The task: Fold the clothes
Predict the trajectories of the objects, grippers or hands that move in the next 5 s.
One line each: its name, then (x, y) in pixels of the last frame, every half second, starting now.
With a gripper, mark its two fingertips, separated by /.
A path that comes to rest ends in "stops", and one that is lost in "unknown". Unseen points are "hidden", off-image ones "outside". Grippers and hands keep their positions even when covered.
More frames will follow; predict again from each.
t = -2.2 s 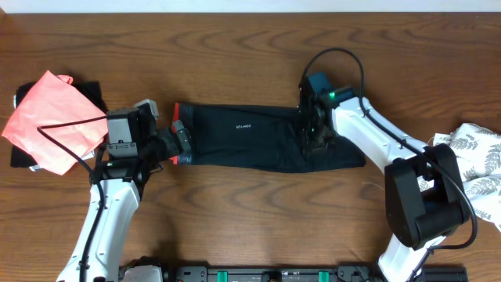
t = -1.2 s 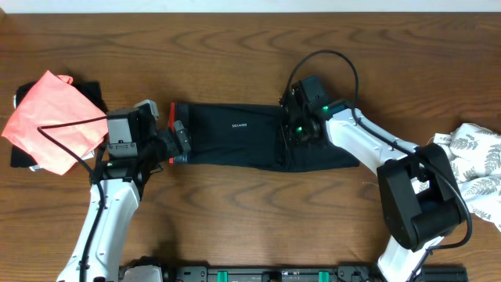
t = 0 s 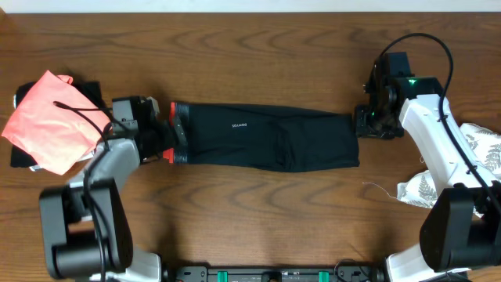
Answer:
black shorts with red waistband: (262, 136) (262, 136) (247, 137) (233, 139) (222, 136) (212, 132) (205, 130) (211, 130) stops
robot's left gripper: (161, 130)/(190, 120) (176, 122)/(198, 115) (189, 128)/(190, 128) (146, 118)/(146, 117) (89, 106)/(89, 105) (132, 89)/(133, 89) (200, 77)/(201, 77) (232, 92)/(233, 92) (230, 96)/(256, 94) (215, 95)/(225, 93) (210, 126)/(226, 124)
robot's right gripper: (359, 131)/(371, 133) (359, 132)/(371, 133) (360, 132)/(371, 133) (378, 128)/(387, 130) (416, 131)/(426, 135) (414, 131)/(424, 135) (411, 133)/(421, 137) (410, 134)/(419, 138) (410, 134)/(419, 138) (396, 132)/(404, 134) (391, 131)/(399, 133)

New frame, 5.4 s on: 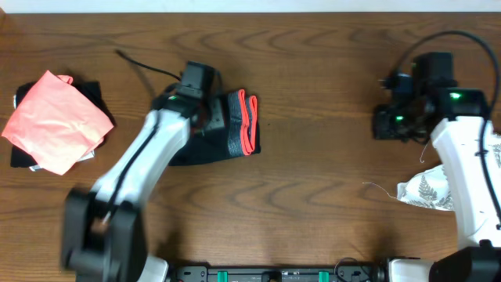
black shorts with red waistband: (211, 128) (211, 128) (211, 128) (211, 128) (211, 129) (210, 144) (203, 154) stops
robot's left gripper: (206, 109)/(225, 106) (131, 114)/(155, 98) (133, 119)/(156, 102) (136, 120)/(159, 104) (136, 120)/(159, 104) (135, 124)/(161, 106) (135, 131)/(162, 112) (134, 142)/(166, 120) (148, 159)/(179, 139) (162, 164)/(191, 146) (173, 161)/(198, 144)
robot's right gripper: (374, 126)/(376, 126) (279, 97)/(279, 97) (238, 98)/(238, 98) (240, 93)/(240, 93) (244, 110)/(244, 110) (251, 149)/(251, 149) (238, 171)/(238, 171) (237, 138)/(239, 136) (240, 157)/(242, 156) (240, 161)/(241, 161) (241, 161)/(241, 161)

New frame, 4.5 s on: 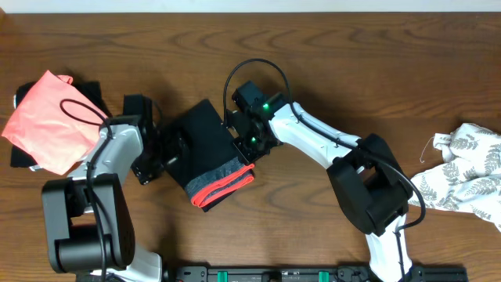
black shorts with red waistband: (203, 154) (204, 154) (209, 154) (210, 154) (171, 132) (95, 88) (69, 94) (58, 87) (64, 100) (60, 104) (59, 106)
robot's left gripper: (162, 164)/(191, 146) (173, 161)/(198, 144) (186, 159)/(195, 153) (190, 154)/(191, 154) (158, 112)/(159, 112) (78, 61)/(79, 61) (45, 65)/(46, 64) (27, 59)/(27, 59) (24, 89)/(27, 86) (5, 105)/(23, 86) (12, 113)/(30, 91)
robot's right gripper: (240, 161)/(241, 161) (241, 161)/(241, 161) (241, 162)/(241, 162) (255, 160)/(255, 160) (298, 122)/(298, 122) (304, 123)/(304, 123) stops

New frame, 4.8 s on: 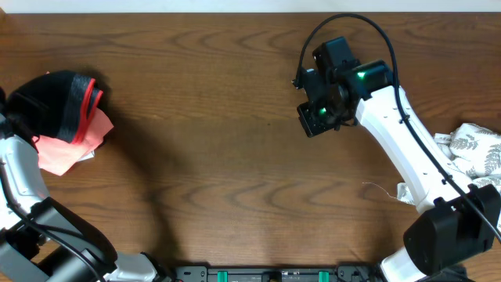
black shorts with red waistband: (59, 105) (59, 107) (61, 103) (65, 100) (77, 89) (101, 75) (110, 79) (152, 74) (182, 59) (200, 58) (208, 63)
robot's left gripper: (9, 110)/(28, 90) (15, 114)/(33, 92) (18, 88)/(20, 86) (13, 81)/(13, 80) (46, 54)/(46, 54) (87, 42)/(88, 42) (84, 43)/(85, 43) (127, 35)/(128, 35) (171, 28)/(171, 28) (191, 23)/(192, 23) (193, 24)/(193, 24)
robot's right gripper: (305, 125)/(306, 125) (305, 125)/(306, 125) (297, 121)/(297, 121) (262, 129)/(262, 129) (264, 128)/(264, 128) (266, 131)/(266, 131) (266, 131)/(266, 131) (275, 127)/(275, 127) (287, 123)/(289, 122) (269, 123)/(276, 121) (254, 120)/(267, 119)

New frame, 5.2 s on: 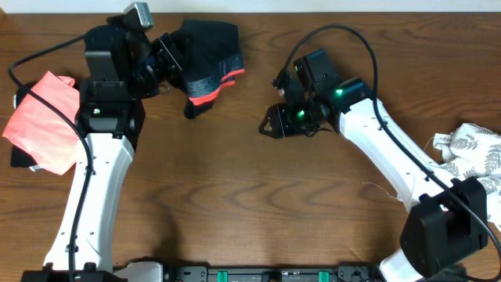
black shorts with red waistband: (207, 64) (235, 88) (233, 98) (244, 108) (245, 109) (241, 109) (232, 111) (222, 113) (218, 114) (211, 120) (211, 120)
robot's left gripper: (193, 27)/(194, 26) (229, 49)/(229, 49) (240, 68)/(241, 68) (271, 86)/(271, 86) (274, 78)/(275, 78) (246, 69)/(247, 69) (254, 77)/(254, 77) (227, 76)/(228, 76) (217, 77)/(222, 77) (207, 76)/(230, 78) (172, 87)/(198, 83)
robot's right gripper: (261, 131)/(276, 129) (270, 141)/(284, 137) (286, 140)/(300, 136) (270, 131)/(283, 125) (279, 127)/(294, 123) (321, 115)/(337, 114) (354, 120)/(371, 121) (354, 122)/(372, 123) (353, 123)/(371, 123) stops

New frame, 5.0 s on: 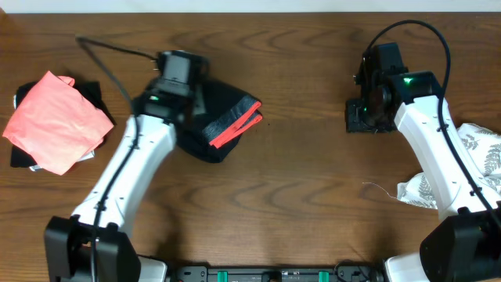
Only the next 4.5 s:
black shorts with red waistband: (211, 120) (212, 120) (214, 120) (212, 119) (206, 118) (199, 117) (196, 116) (198, 117) (200, 117) (207, 116)
robot's left gripper: (172, 87)/(198, 83) (153, 95)/(177, 88) (164, 109)/(186, 106) (143, 91)/(149, 90) (125, 86)/(134, 83) (170, 108)/(178, 104) (178, 115)/(187, 110) (176, 115)/(193, 105) (180, 112)/(197, 103) (202, 117)/(204, 116)
robot's right gripper: (350, 123)/(368, 123) (349, 123)/(368, 123) (350, 124)/(368, 124) (350, 126)/(368, 126) (347, 124)/(366, 124) (345, 121)/(364, 121) (345, 122)/(364, 122) (344, 128)/(363, 127) (344, 133)/(363, 133) (344, 133)/(363, 133)

